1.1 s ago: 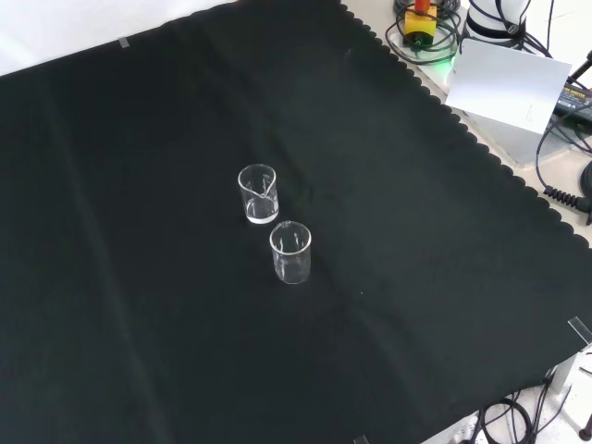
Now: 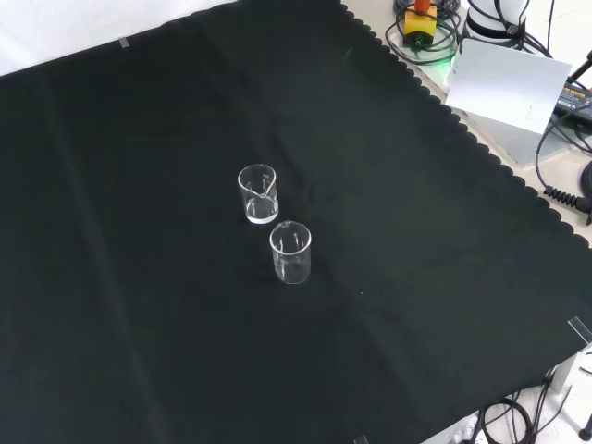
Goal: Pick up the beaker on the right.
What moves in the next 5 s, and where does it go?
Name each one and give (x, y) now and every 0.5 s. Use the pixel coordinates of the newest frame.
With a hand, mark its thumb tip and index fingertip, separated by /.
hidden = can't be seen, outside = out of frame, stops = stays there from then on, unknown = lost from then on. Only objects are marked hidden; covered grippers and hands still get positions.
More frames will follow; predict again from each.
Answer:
five-fingered robot hand: outside outside outside (280, 67)/(217, 56) (290, 120)/(220, 120) (292, 137)/(220, 145) (295, 144)/(223, 159) (294, 163)/(219, 177) (289, 175)/(213, 186) (289, 182)/(214, 193) (288, 192)/(224, 202)

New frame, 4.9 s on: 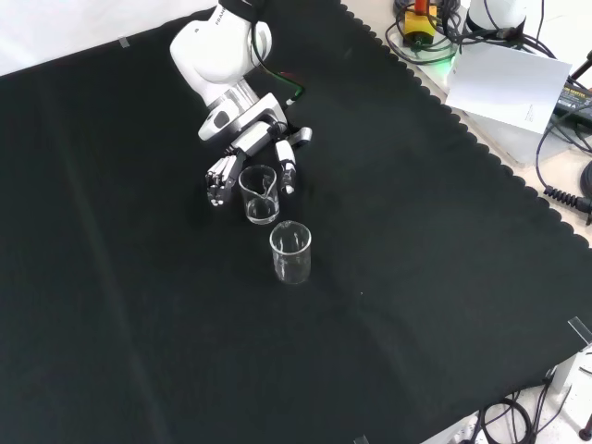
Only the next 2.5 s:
clear glass beaker with liquid: (260, 194) (258, 195) (257, 196) (256, 198) (254, 185) (250, 161)
five-fingered robot hand: (289, 190)/(220, 201) (285, 196)/(232, 205) (283, 200)/(237, 209) (282, 202)/(238, 211) (281, 191)/(236, 201) (279, 169)/(231, 176)

